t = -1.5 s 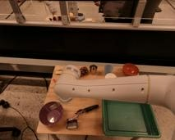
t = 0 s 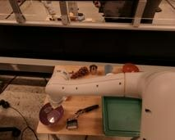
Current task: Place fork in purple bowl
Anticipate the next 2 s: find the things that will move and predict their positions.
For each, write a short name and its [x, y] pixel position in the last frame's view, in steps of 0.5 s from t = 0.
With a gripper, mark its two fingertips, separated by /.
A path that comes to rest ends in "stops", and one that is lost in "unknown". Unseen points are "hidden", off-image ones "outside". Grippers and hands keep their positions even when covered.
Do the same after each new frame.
robot gripper: [56, 97]/[62, 97] [56, 99]/[62, 99] [56, 104]/[62, 104] [57, 117]/[58, 113] [58, 118]/[60, 114]

